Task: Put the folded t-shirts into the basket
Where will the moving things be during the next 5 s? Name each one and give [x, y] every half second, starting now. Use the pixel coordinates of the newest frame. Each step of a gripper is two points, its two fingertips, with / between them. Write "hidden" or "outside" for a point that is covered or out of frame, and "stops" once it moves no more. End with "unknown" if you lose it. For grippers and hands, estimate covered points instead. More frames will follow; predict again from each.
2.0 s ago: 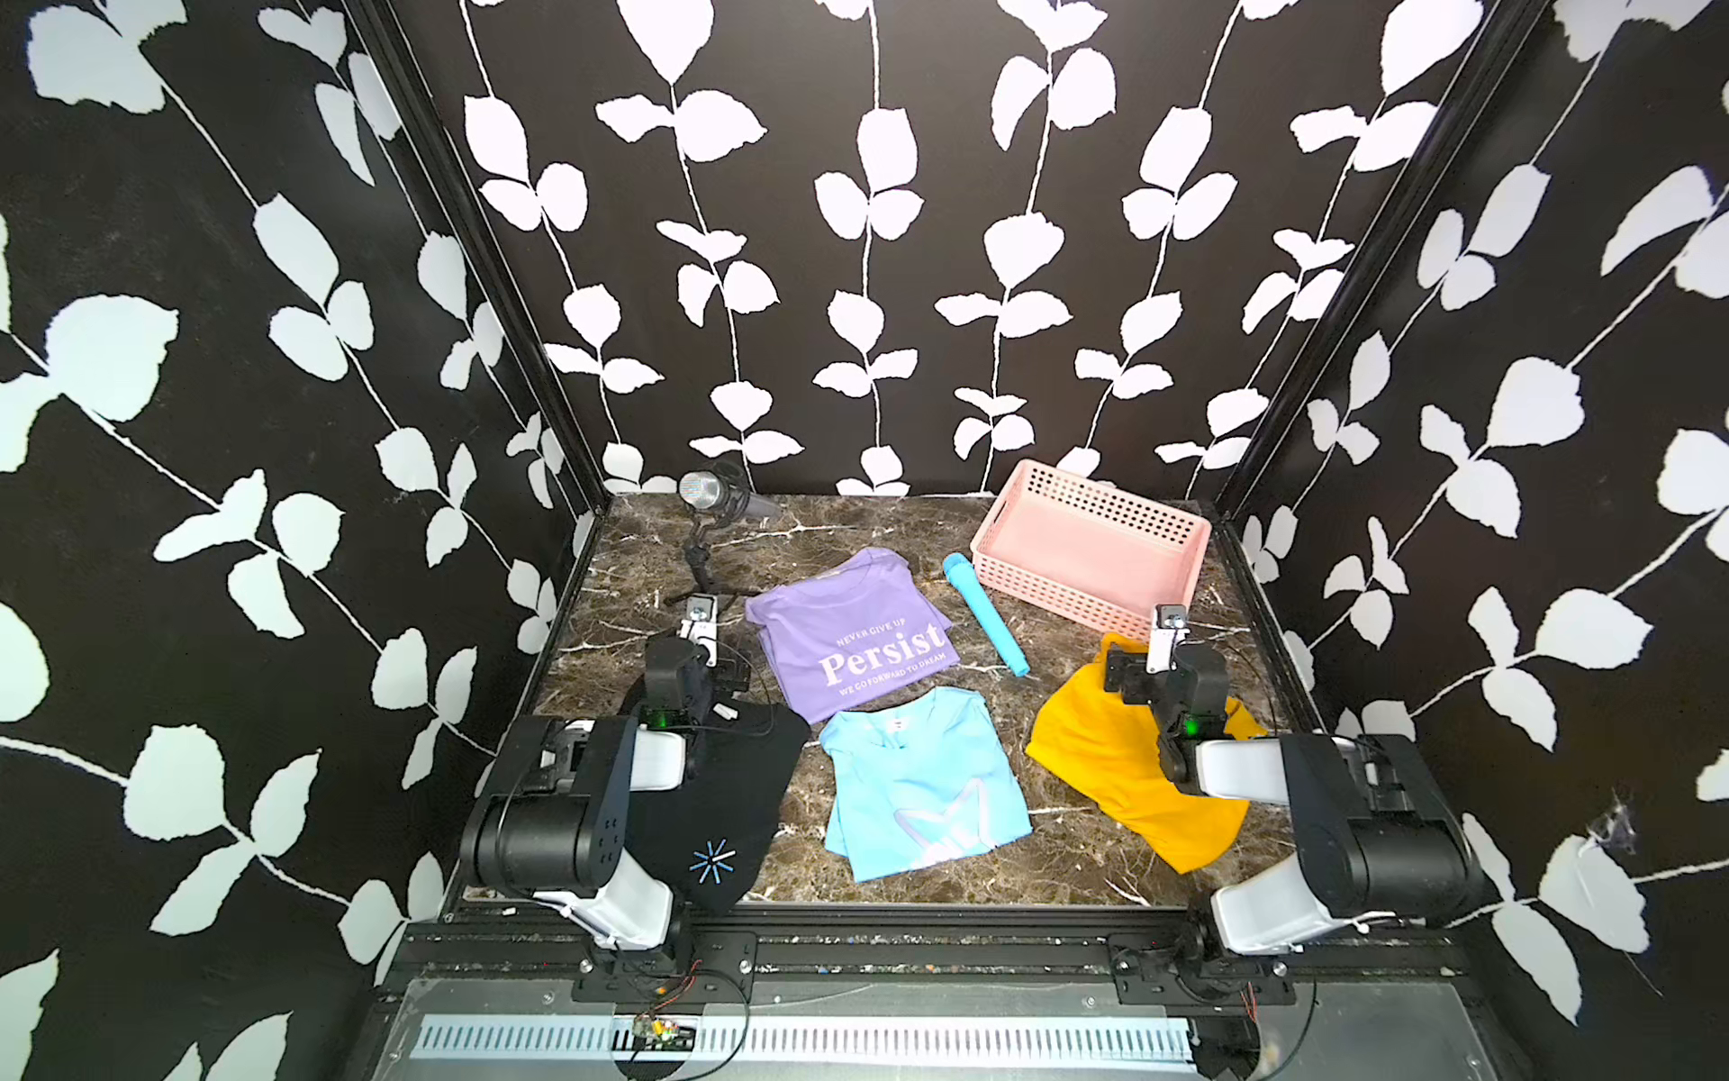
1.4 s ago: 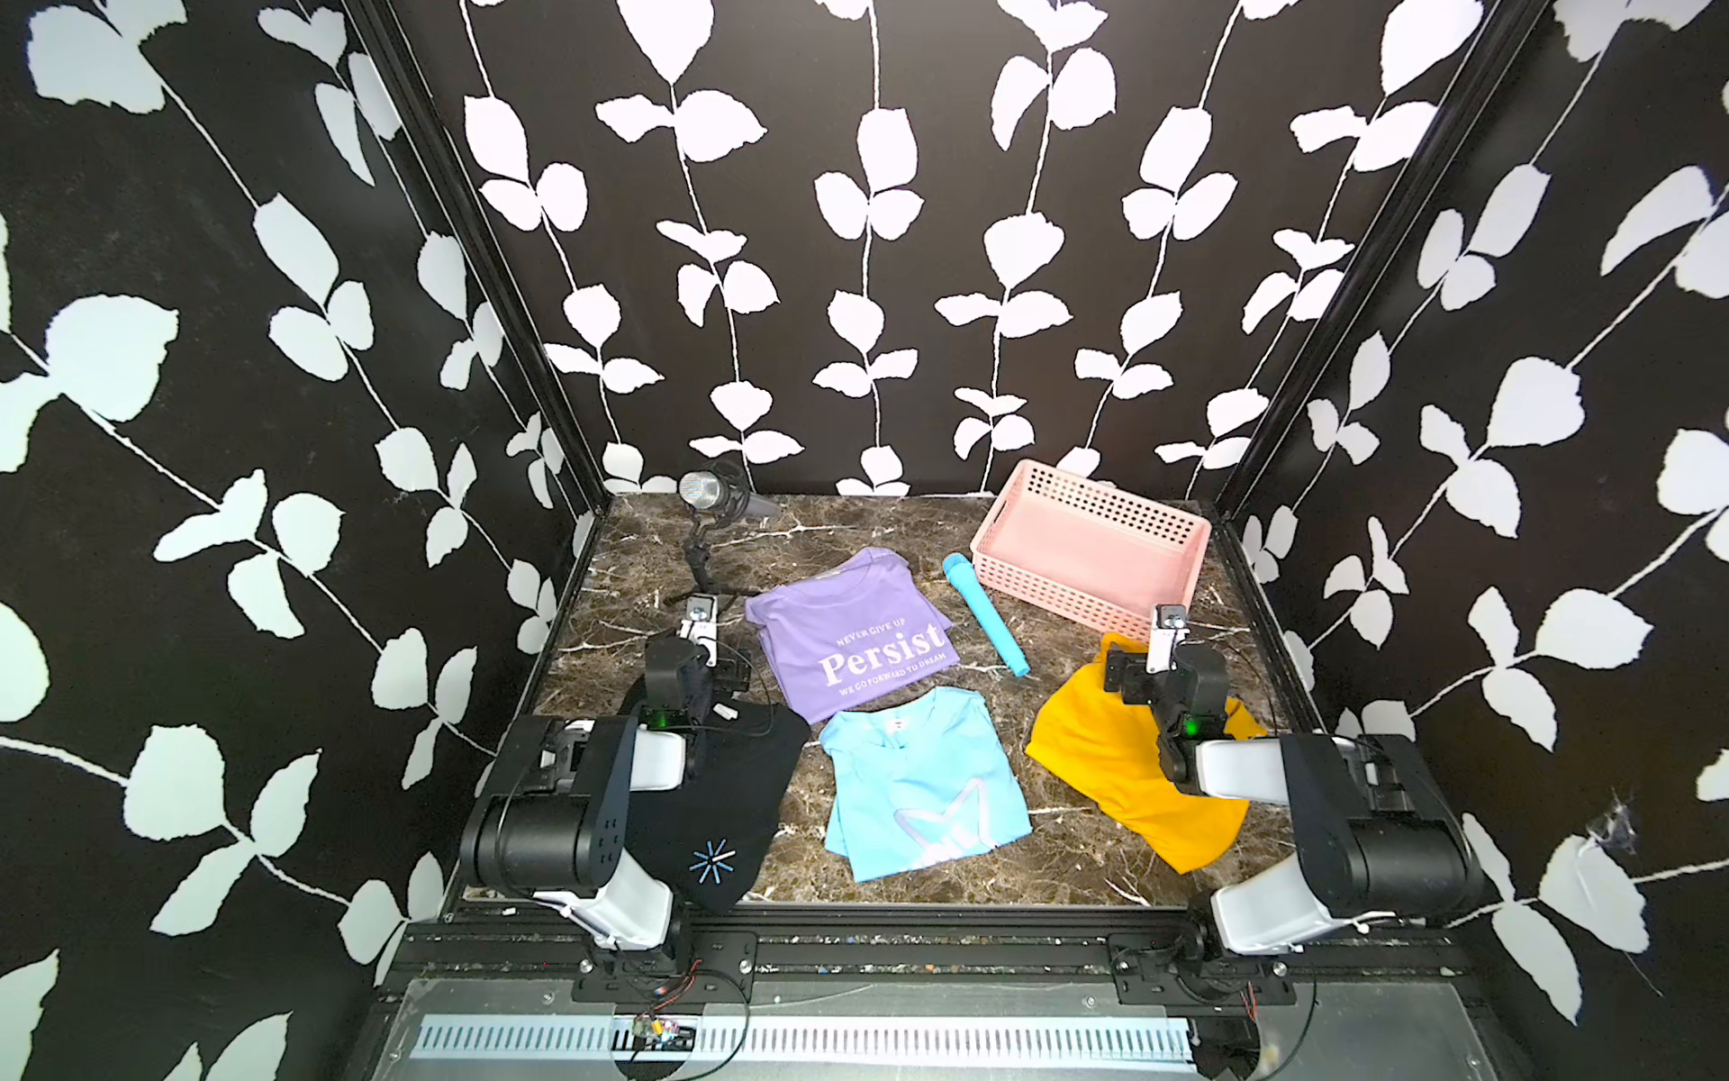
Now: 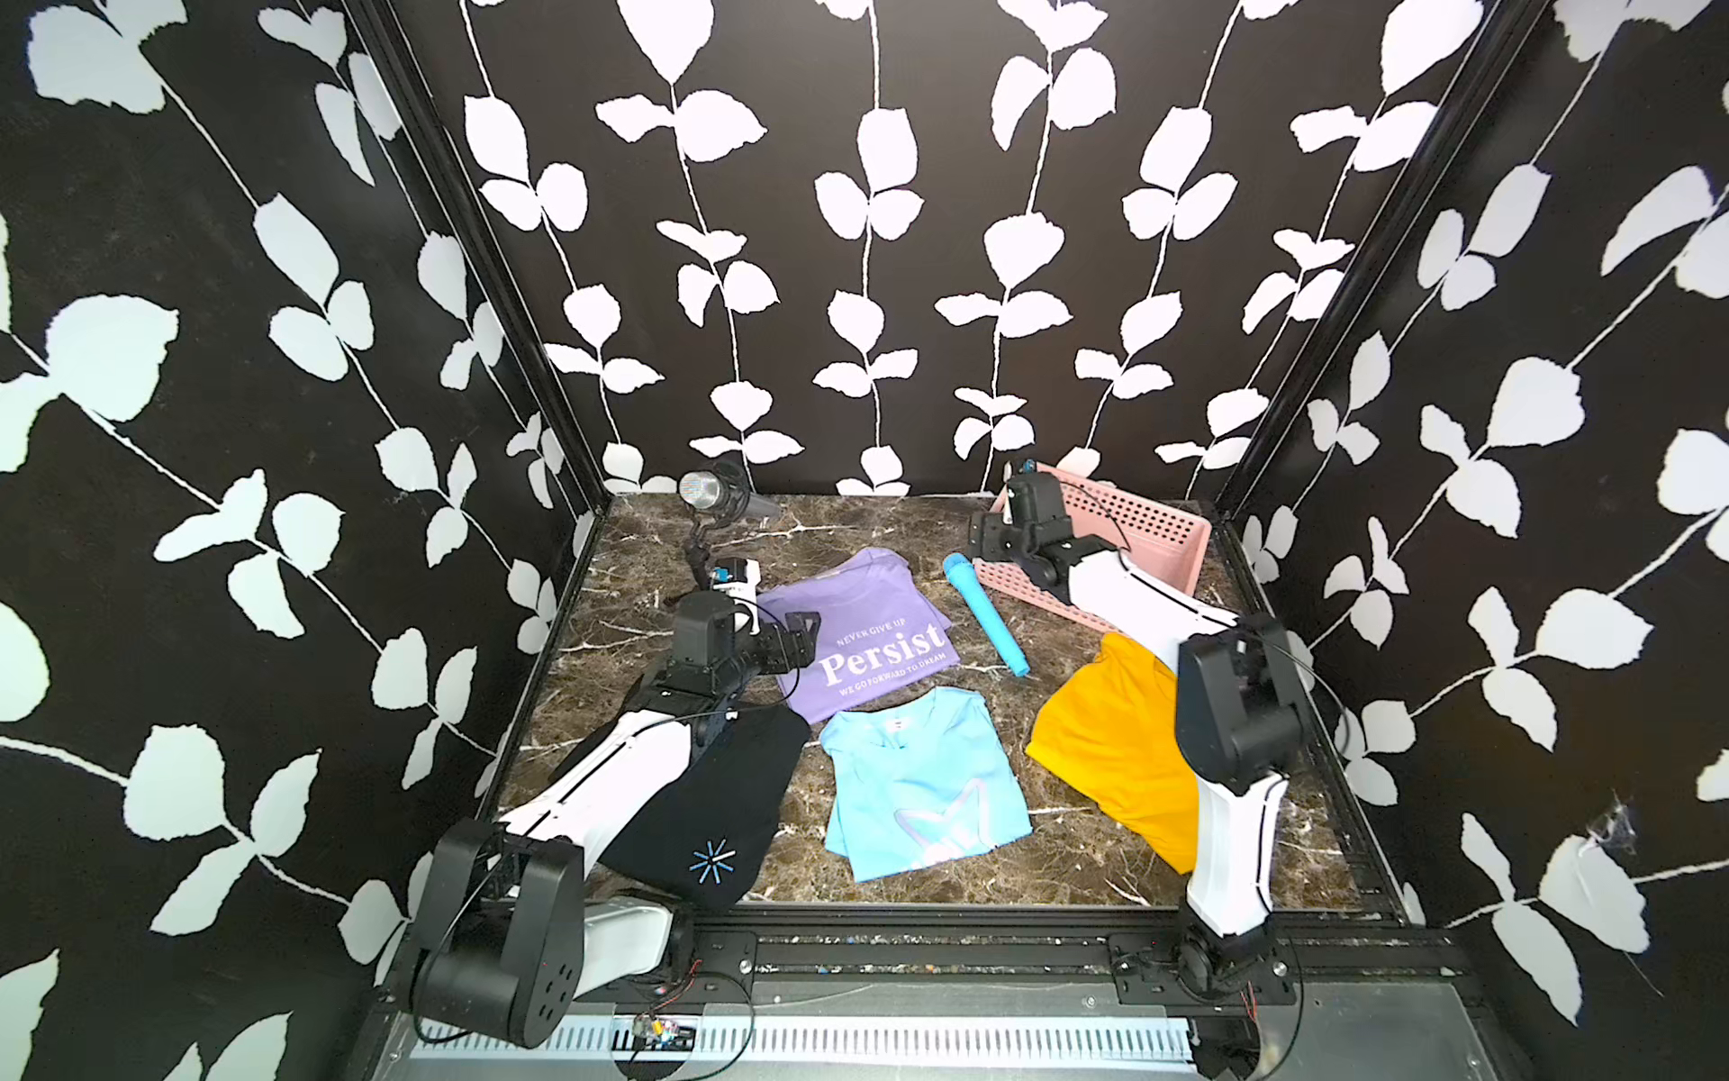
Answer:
light blue t-shirt: [924, 784] [924, 784] [924, 784] [924, 784] [924, 784] [924, 784] [924, 784] [924, 783] [930, 771] [945, 720] [986, 628]
robot's left gripper: [765, 624]/[818, 619] [769, 632]/[824, 628] [770, 643]/[825, 639] [777, 649]/[832, 647] [801, 674]/[856, 682] [803, 743]/[855, 750] [813, 758]/[855, 760] [853, 743]/[877, 745] [869, 741]/[872, 741] [882, 686]/[885, 685] [929, 580]/[932, 580]
robot's right gripper: [972, 525]/[1023, 527] [964, 518]/[1002, 520] [952, 553]/[975, 551] [931, 583]/[952, 577] [958, 581]/[996, 567] [975, 677]/[1016, 661] [954, 711]/[989, 701] [952, 722]/[981, 715] [965, 718]/[969, 718] [986, 659]/[989, 659] [1036, 561]/[1040, 561]

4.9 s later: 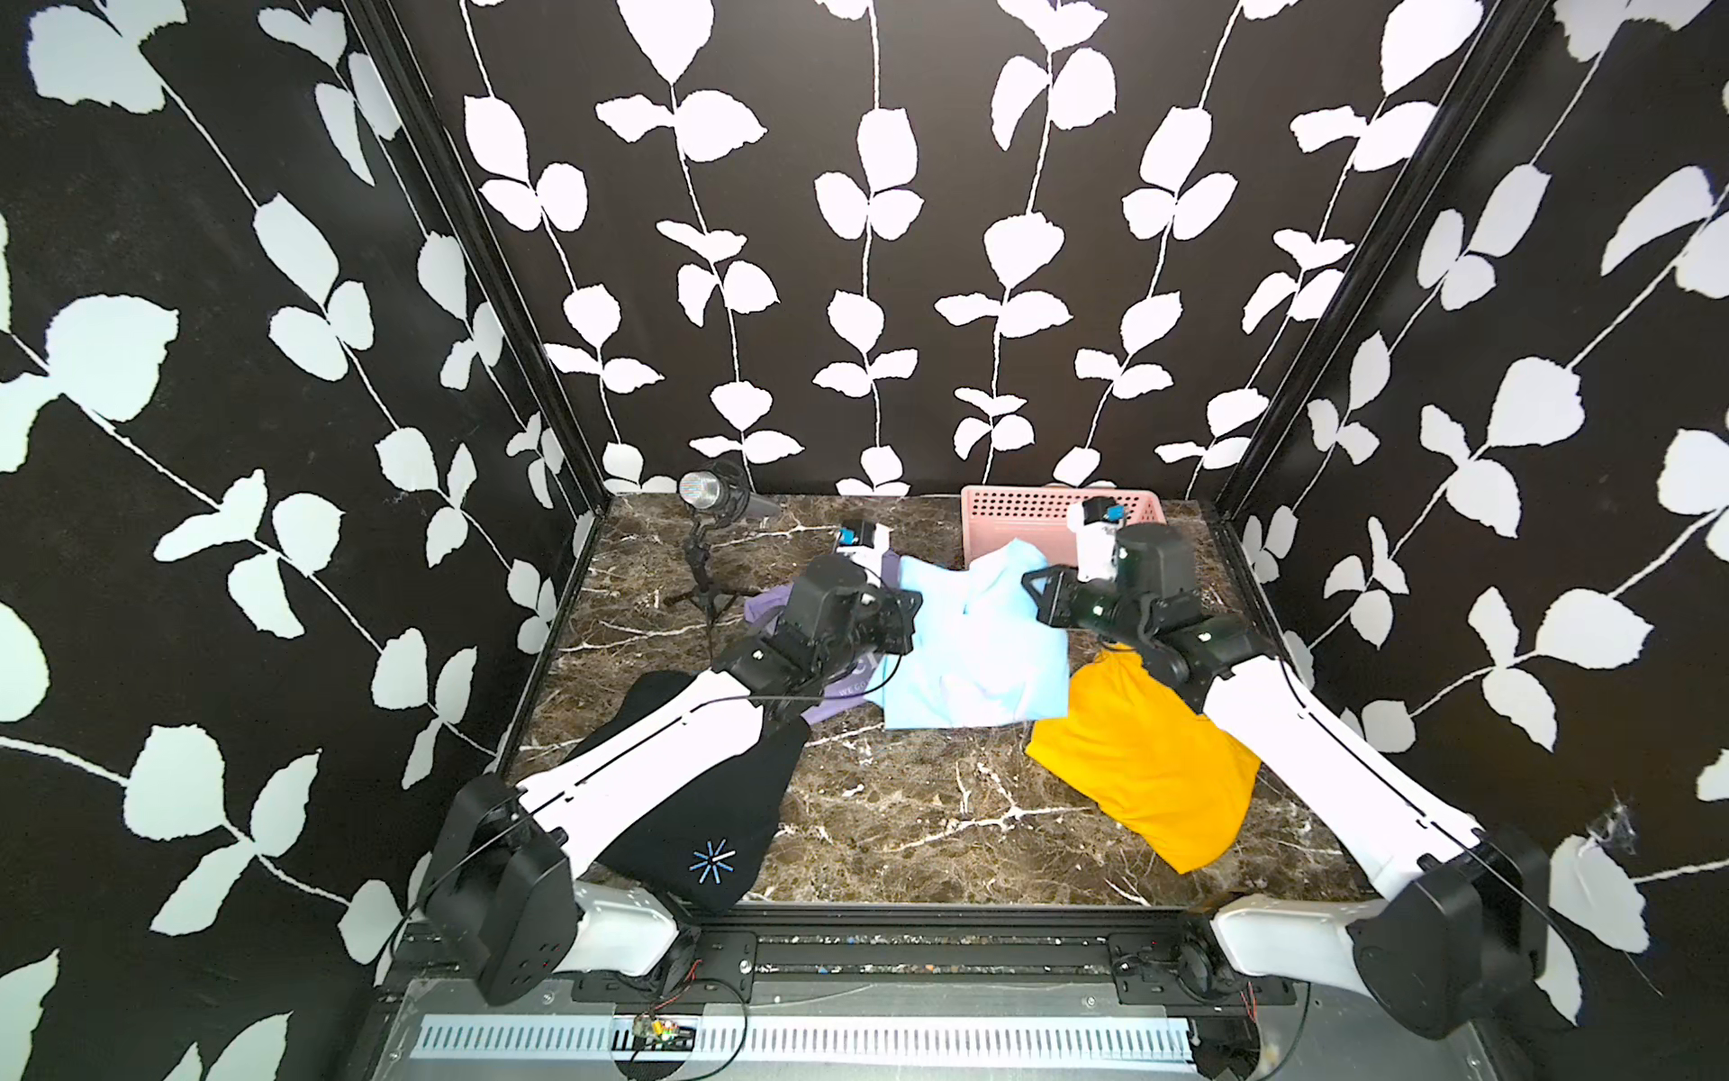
light blue t-shirt: [975, 640] [1031, 577] [1070, 555] [1067, 559] [1062, 559] stops
robot's left gripper: [916, 599]/[919, 600] [982, 530]/[985, 530] [1027, 508]/[1029, 508] [1013, 516]/[1015, 516] [1006, 526]/[1008, 527] [1008, 520]/[1009, 521] [1008, 516]/[1012, 518] [989, 513]/[1017, 521] [975, 515]/[1017, 526] [919, 580]/[966, 594] [887, 632]/[935, 643]
robot's right gripper: [1024, 580]/[1027, 580] [1085, 516]/[1088, 517] [1127, 498]/[1131, 499] [1119, 505]/[1123, 505] [1105, 518]/[1109, 518] [1106, 518]/[1109, 518] [1104, 523]/[1110, 523] [1106, 519]/[1134, 518] [1103, 544]/[1145, 545] [1085, 605]/[1140, 606] [1043, 698]/[1089, 702]

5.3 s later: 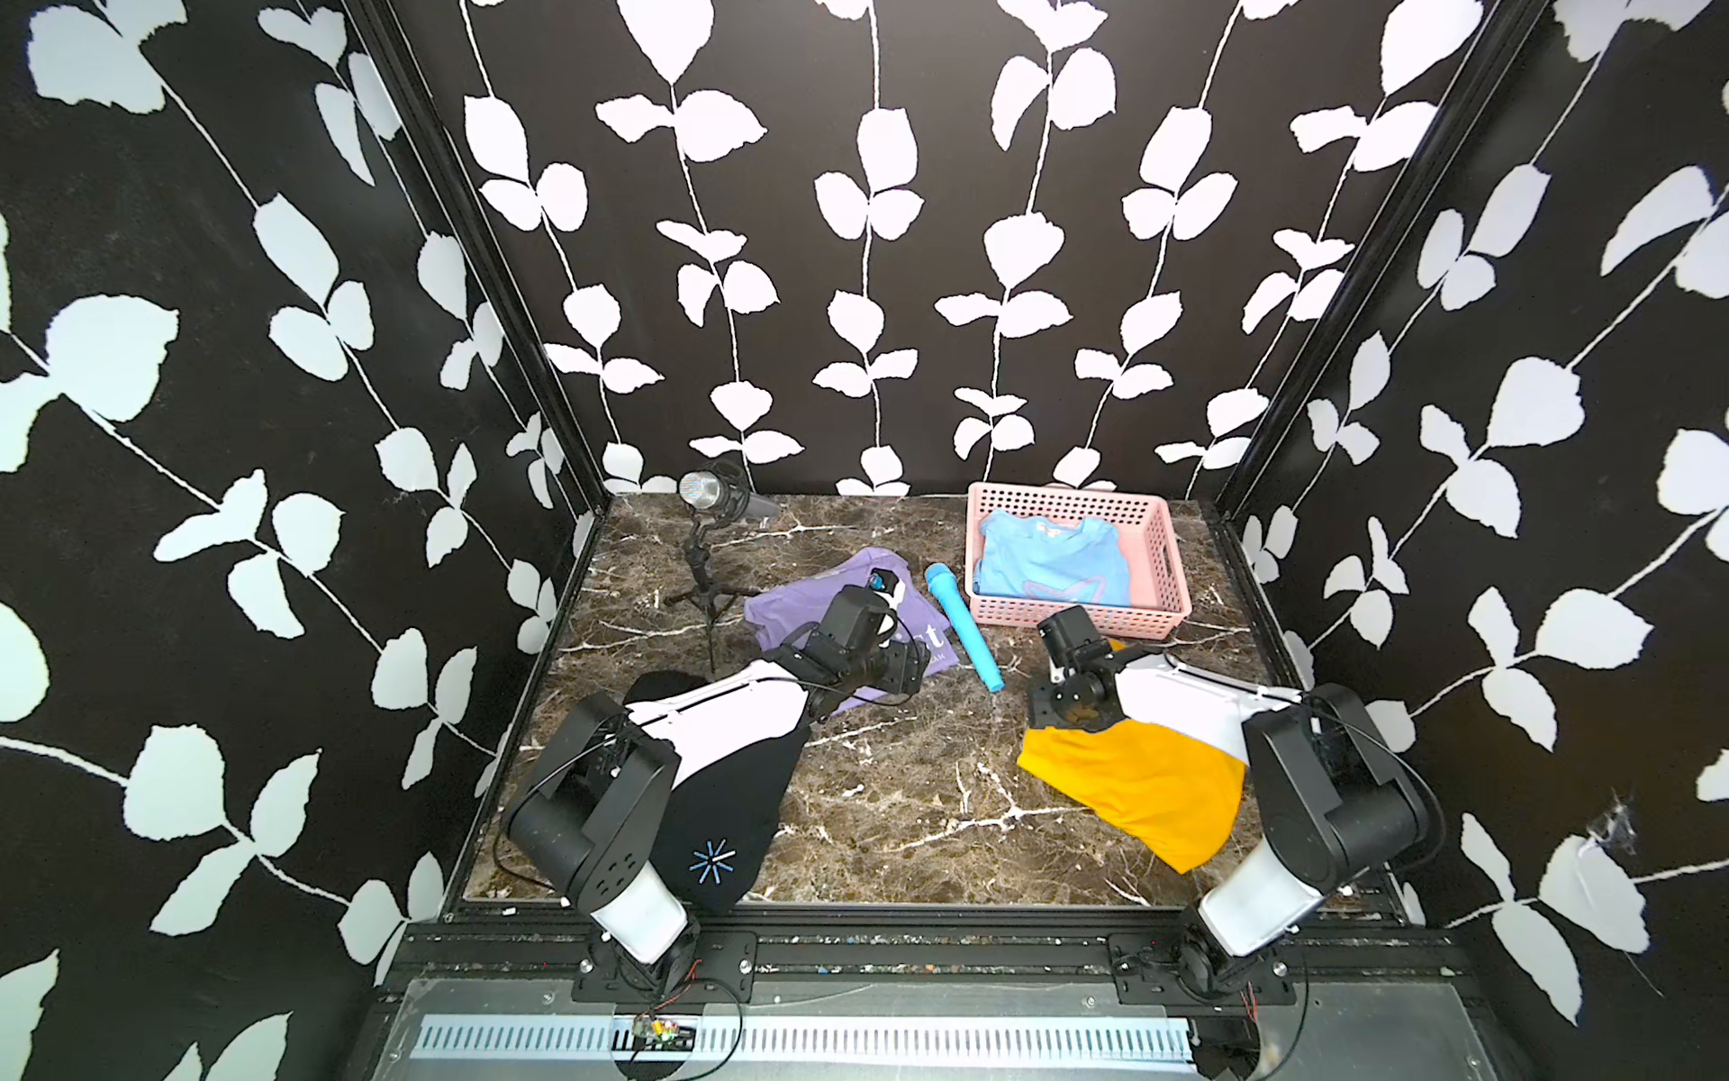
yellow t-shirt: [1140, 754] [1108, 768] [1108, 768] [1108, 768] [1107, 766] [1102, 753] [1095, 724] [1090, 650] [1084, 594] [1079, 556] [1080, 557]
robot's left gripper: [879, 645]/[928, 657] [906, 662]/[954, 679] [987, 695]/[1028, 716] [1009, 696]/[1049, 712] [1033, 694]/[1052, 700] [1034, 702]/[1037, 703] [1048, 660]/[1051, 661] [1056, 594]/[1059, 595] [1043, 523]/[1046, 524] [1044, 494]/[1047, 494] [1027, 503]/[1029, 503]
robot's right gripper: [1030, 714]/[1067, 715] [1000, 751]/[1045, 747] [1132, 687]/[1184, 706] [1154, 695]/[1204, 721] [1146, 694]/[1171, 709] [1145, 700]/[1147, 701] [1156, 657]/[1158, 658] [1165, 589]/[1167, 590] [1171, 534]/[1173, 535] [1161, 503]/[1163, 504] [1139, 486]/[1141, 487]

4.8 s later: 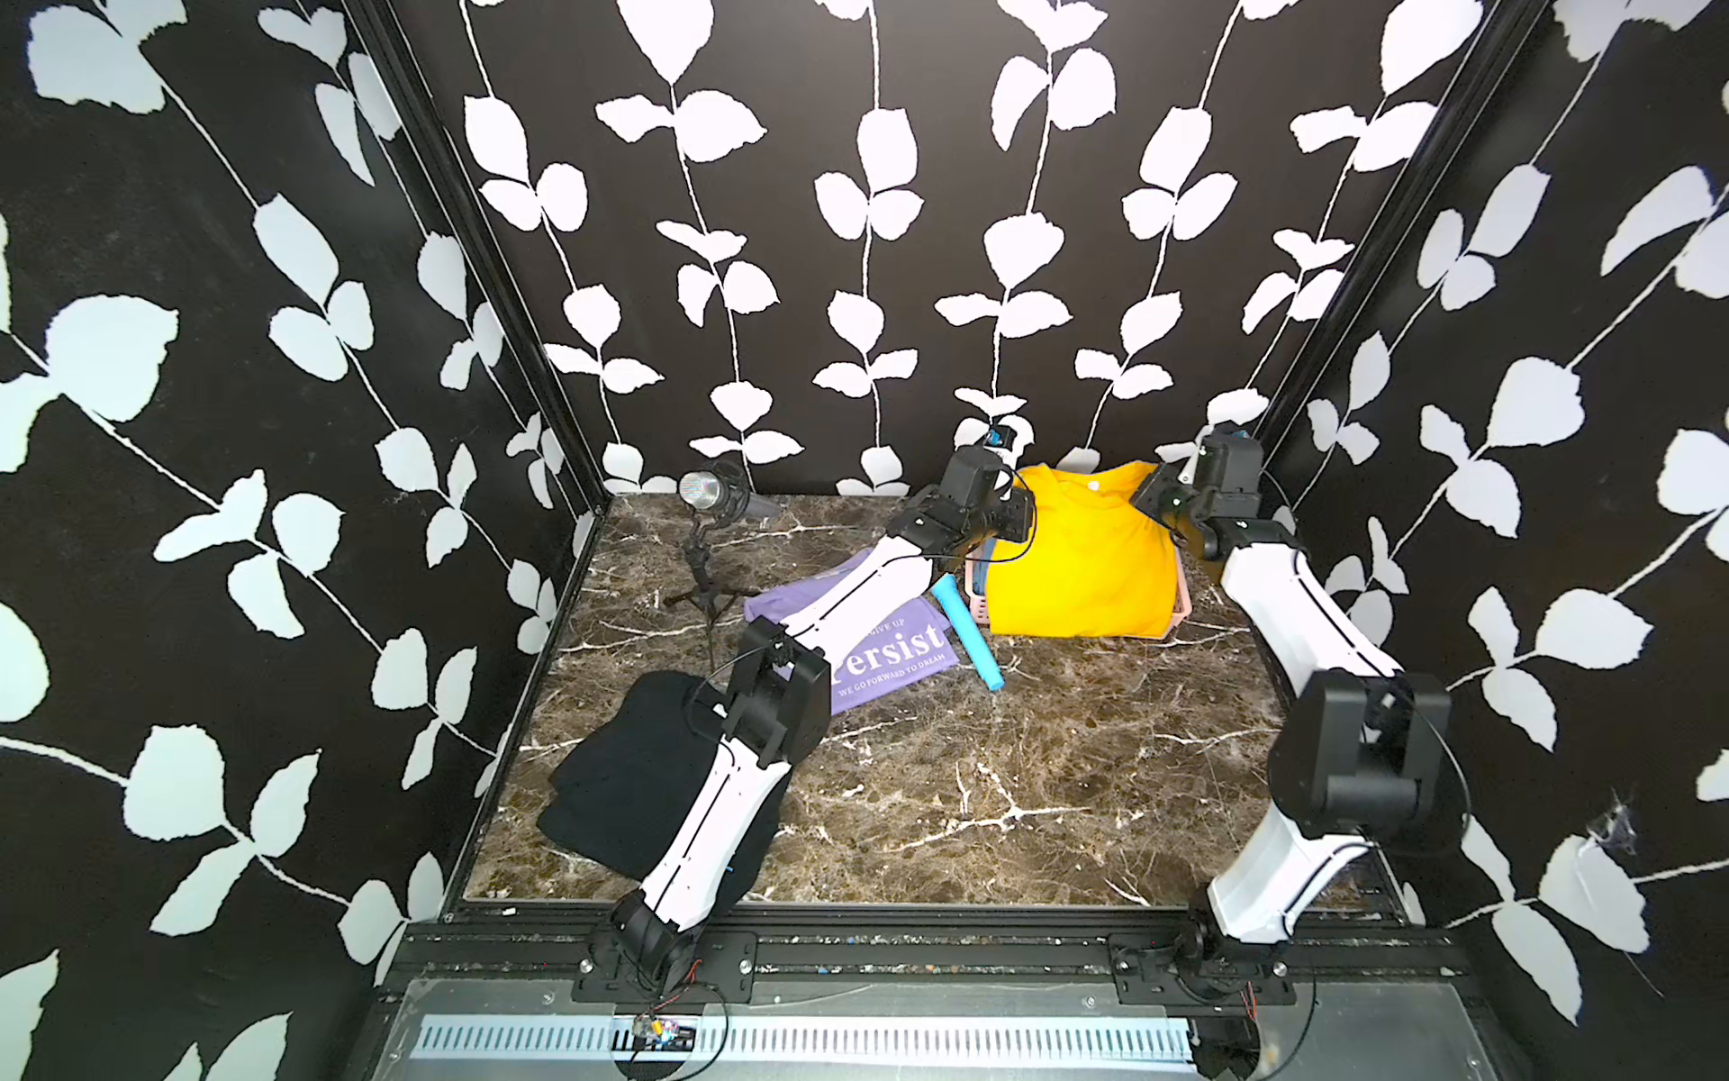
robot's left gripper: [1031, 500]/[1035, 500] [1023, 506]/[1026, 507] [1006, 501]/[1009, 502] [1008, 511]/[1010, 512] [1007, 510]/[1012, 512] [996, 508]/[1018, 516] [983, 510]/[1015, 521] [944, 532]/[984, 545] [889, 595]/[934, 610] [847, 633]/[892, 648] [853, 651]/[892, 664]
robot's right gripper: [1147, 483]/[1148, 485] [1135, 495]/[1137, 496] [1129, 491]/[1131, 492] [1128, 499]/[1130, 499] [1127, 503]/[1129, 504] [1123, 498]/[1140, 504] [1120, 506]/[1152, 514] [1096, 577]/[1117, 581] [1104, 602]/[1129, 603] [1058, 567]/[1098, 566] [988, 602]/[1027, 596]

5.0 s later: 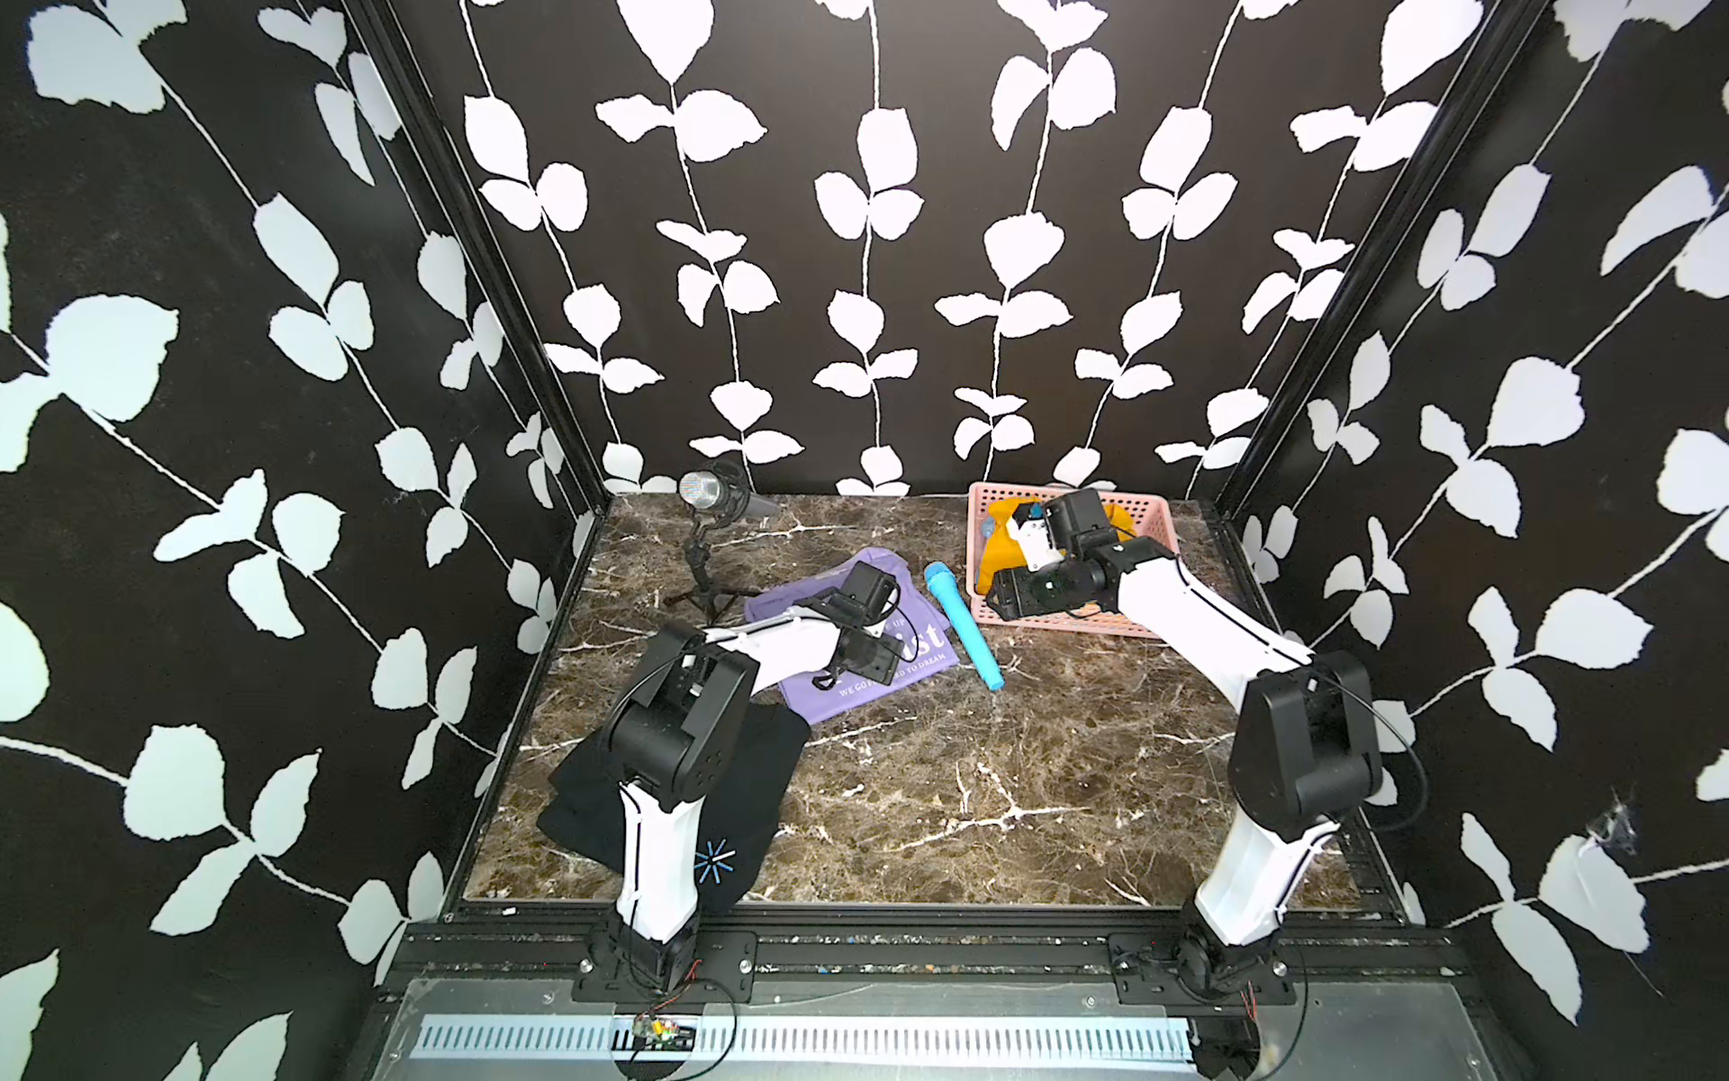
turquoise toy microphone: [962, 624] [974, 645] [1013, 673] stops
purple Persist t-shirt: [851, 632] [879, 678] [898, 715] [898, 738] [897, 743] [908, 750] [910, 751] [908, 748] [908, 742] stops
robot's left gripper: [853, 651]/[892, 664] [885, 701]/[915, 719] [906, 744]/[930, 767] [887, 765]/[918, 798] [837, 717]/[879, 737] [854, 740]/[895, 758] [816, 691]/[863, 702] [823, 702]/[859, 709] [832, 696]/[861, 700] [808, 695]/[849, 703] [839, 688]/[854, 690]
robot's right gripper: [988, 602]/[1027, 596] [1000, 638]/[1040, 635] [1006, 657]/[1045, 655] [972, 698]/[1006, 695] [951, 699]/[985, 694] [976, 722]/[998, 717] [974, 712]/[1010, 706] [959, 700]/[990, 697] [952, 692]/[968, 692] stops

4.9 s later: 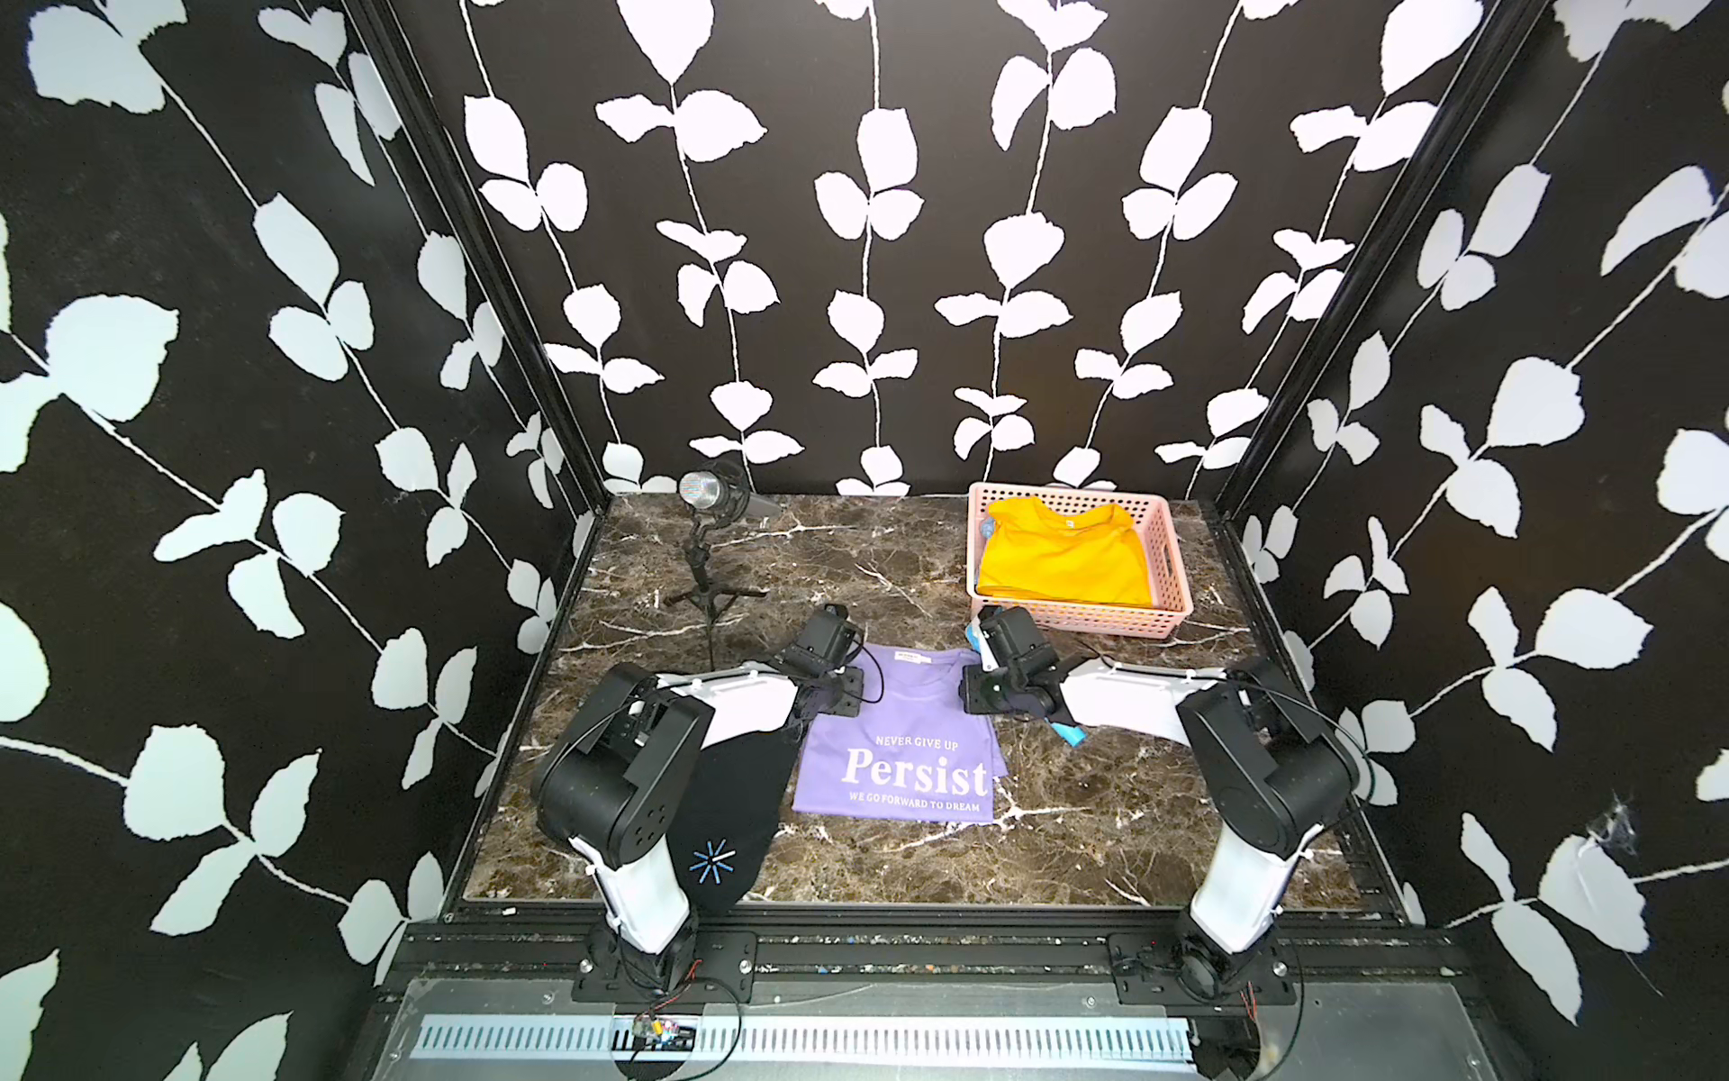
purple Persist t-shirt: [900, 735] [907, 737] [926, 700] [988, 643] [1041, 595] [1086, 565] [1087, 556] [1076, 545] stops
robot's left gripper: [834, 690]/[854, 692] [845, 692]/[850, 692] [864, 658]/[869, 658] [937, 591]/[943, 592] [998, 542]/[1003, 543] [1039, 512]/[1044, 513] [1036, 503]/[1041, 505] [1011, 513]/[1015, 515] [1007, 512]/[1011, 514] [1002, 510]/[1018, 516] [991, 513]/[1018, 523]
robot's right gripper: [959, 694]/[971, 694] [973, 699]/[975, 699] [992, 656]/[994, 656] [1050, 595]/[1052, 596] [1112, 555]/[1115, 555] [1154, 523]/[1157, 523] [1150, 517]/[1152, 518] [1135, 513]/[1137, 514] [1129, 511]/[1131, 511] [1131, 520]/[1139, 520] [1139, 508]/[1169, 509]

